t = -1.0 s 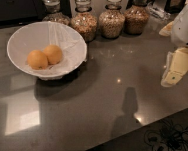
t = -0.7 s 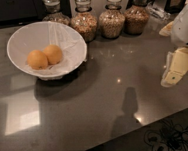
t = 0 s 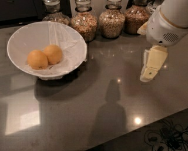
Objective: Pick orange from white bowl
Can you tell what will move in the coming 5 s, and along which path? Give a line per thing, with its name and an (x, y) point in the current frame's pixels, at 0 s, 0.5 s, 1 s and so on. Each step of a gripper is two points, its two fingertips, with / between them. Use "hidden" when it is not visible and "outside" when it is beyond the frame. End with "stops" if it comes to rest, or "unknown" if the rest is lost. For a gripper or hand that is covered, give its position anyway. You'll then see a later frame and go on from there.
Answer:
robot gripper: (144, 80)/(138, 32) (124, 75)/(118, 30) (108, 70)/(102, 29) (100, 67)/(94, 26) (98, 66)/(92, 25) (90, 63)/(83, 23) (85, 60)/(78, 23) (82, 60)/(75, 22) (75, 59)/(65, 22) (73, 60)/(63, 23) (69, 61)/(60, 25)

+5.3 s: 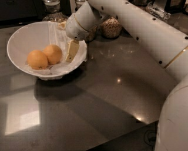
orange: (53, 54) (53, 54) (53, 54) (53, 54) (52, 54) (52, 54) (53, 54) (54, 54) (59, 53) (64, 53) (70, 52)
orange: (38, 60) (38, 60) (38, 60) (38, 60) (38, 60) (38, 60) (38, 60) (39, 61) (42, 61) (47, 60) (51, 60)
white bowl: (47, 50) (47, 50) (47, 50) (47, 50) (47, 50) (47, 50) (47, 50) (47, 50) (48, 50) (50, 49) (52, 48)
robot gripper: (66, 62)/(58, 27) (62, 62)/(54, 30) (60, 62)/(52, 35) (59, 64)/(52, 40) (58, 65)/(51, 41) (56, 63)/(51, 43) (57, 63)/(51, 44) (58, 63)/(53, 44) (62, 62)/(56, 44) (68, 61)/(61, 43) (74, 60)/(66, 43)

